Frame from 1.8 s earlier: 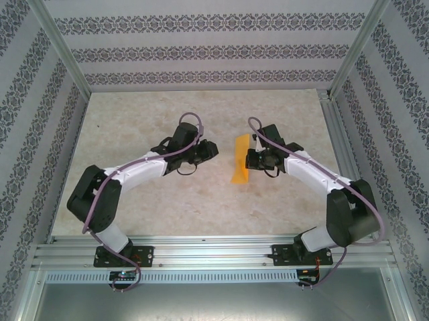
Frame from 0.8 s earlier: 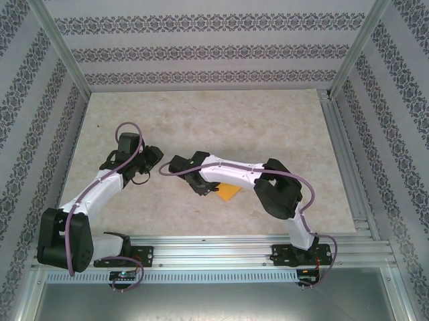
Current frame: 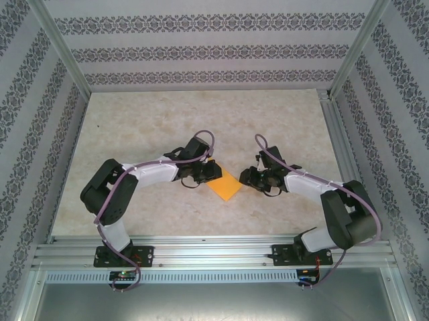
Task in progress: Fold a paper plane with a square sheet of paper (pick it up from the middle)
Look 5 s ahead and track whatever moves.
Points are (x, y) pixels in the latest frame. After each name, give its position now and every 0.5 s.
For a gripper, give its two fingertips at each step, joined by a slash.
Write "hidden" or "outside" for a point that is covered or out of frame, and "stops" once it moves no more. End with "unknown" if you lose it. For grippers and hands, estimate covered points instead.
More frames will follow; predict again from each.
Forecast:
orange paper sheet: (221, 180) (219, 179) (215, 178) (214, 178) (212, 177) (208, 176) (203, 175) (198, 172) (198, 171) (197, 169) (195, 168)
robot's left gripper: (218, 177)/(221, 176) (226, 183)/(238, 184) (232, 186)/(245, 194) (229, 183)/(239, 192) (232, 183)/(236, 185) (228, 184)/(229, 184) (218, 188)/(219, 188) (210, 183)/(211, 183) (201, 179)/(202, 179) (194, 178)/(195, 178) (193, 177)/(193, 177)
robot's right gripper: (240, 181)/(247, 184) (246, 171)/(252, 176) (271, 162)/(276, 168) (272, 164)/(277, 170) (271, 166)/(276, 171) (269, 168)/(275, 174) (250, 174)/(256, 178) (231, 177)/(236, 179) (220, 176)/(223, 177) (209, 174)/(212, 175) (200, 174)/(202, 175)

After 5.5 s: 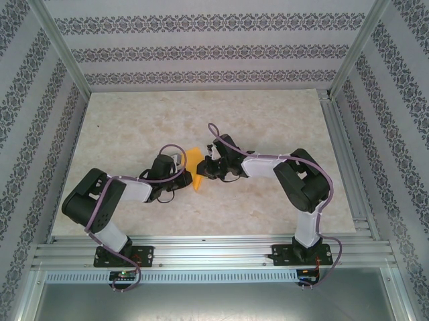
robot's right gripper: (196, 174)/(197, 175) (195, 174)/(197, 175) (197, 178)/(199, 179) (195, 179)/(197, 180) (196, 181)/(197, 182) (195, 181)/(197, 182) (192, 182)/(193, 182) (193, 184)/(195, 185) (193, 186)/(194, 187) stops

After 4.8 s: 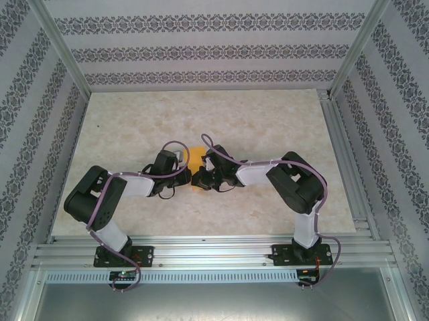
robot's right gripper: (191, 185)/(192, 186) (191, 188)/(192, 189) (197, 174)/(198, 174) (198, 177)/(199, 177) (199, 173)/(201, 174) (201, 169)/(202, 170) (202, 166)/(203, 167) (203, 161)/(205, 162) (205, 161)/(206, 162) (206, 157)/(207, 158) (208, 154)/(210, 155)

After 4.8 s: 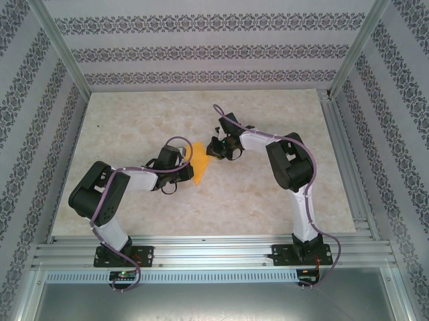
robot's left gripper: (191, 173)/(192, 173) (191, 173)/(192, 173) (191, 173)/(192, 173) (191, 173)/(192, 173) (191, 173)/(192, 173) (191, 173)/(191, 173) (191, 173)/(191, 173) (191, 173)/(191, 173) (178, 173)/(188, 170) (178, 178)/(186, 175) (180, 178)/(185, 176)
robot's right gripper: (208, 155)/(209, 156) (205, 155)/(207, 155) (199, 170)/(200, 171) (196, 178)/(197, 179) (194, 182)/(196, 182) (194, 183)/(195, 183) (194, 185)/(194, 185) (193, 185)/(194, 186) (202, 161)/(204, 162) (197, 168)/(199, 168) (200, 172)/(201, 172)

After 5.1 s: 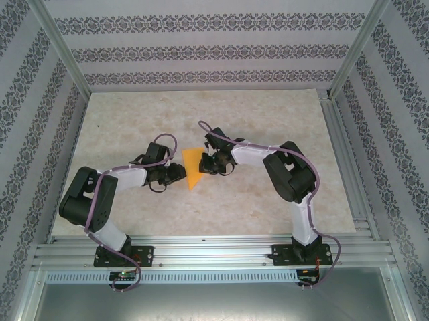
orange paper sheet: (194, 165) (211, 171) stops
robot's left gripper: (180, 178)/(186, 175) (192, 177)/(196, 175) (204, 167)/(205, 166) (210, 173)/(211, 173) (206, 180)/(207, 180) (205, 182)/(206, 182) (203, 181)/(207, 181) (209, 172)/(219, 177) (211, 178)/(220, 185) (210, 178)/(216, 184) (210, 177)/(214, 180)
robot's right gripper: (201, 172)/(202, 172) (217, 183)/(218, 183) (218, 178)/(220, 178) (227, 173)/(231, 175) (220, 175)/(225, 177) (218, 177)/(224, 180) (219, 176)/(225, 179) (241, 170)/(246, 174) (246, 172)/(252, 177) stops

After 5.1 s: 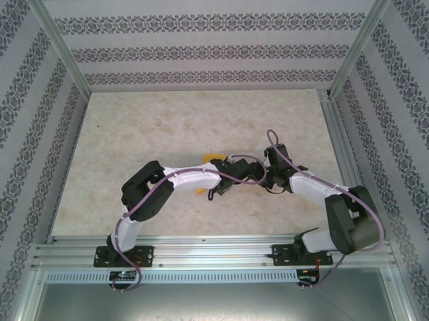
orange paper sheet: (211, 171) (212, 171) (214, 172) (217, 173) (221, 174) (222, 173) (219, 171) (217, 170) (215, 168) stops
robot's left gripper: (210, 177)/(214, 180) (208, 176)/(212, 181) (208, 179)/(209, 180) (216, 181)/(217, 181) (220, 181)/(220, 180) (218, 179)/(219, 178) (216, 178)/(217, 177) (214, 177)/(214, 177) stops
robot's right gripper: (245, 173)/(250, 178) (243, 174)/(250, 179) (242, 173)/(248, 178) (242, 174)/(248, 178) (233, 176)/(235, 177) (221, 187)/(221, 187) (215, 188)/(215, 188) (214, 188)/(214, 188) (210, 184)/(210, 184) stops

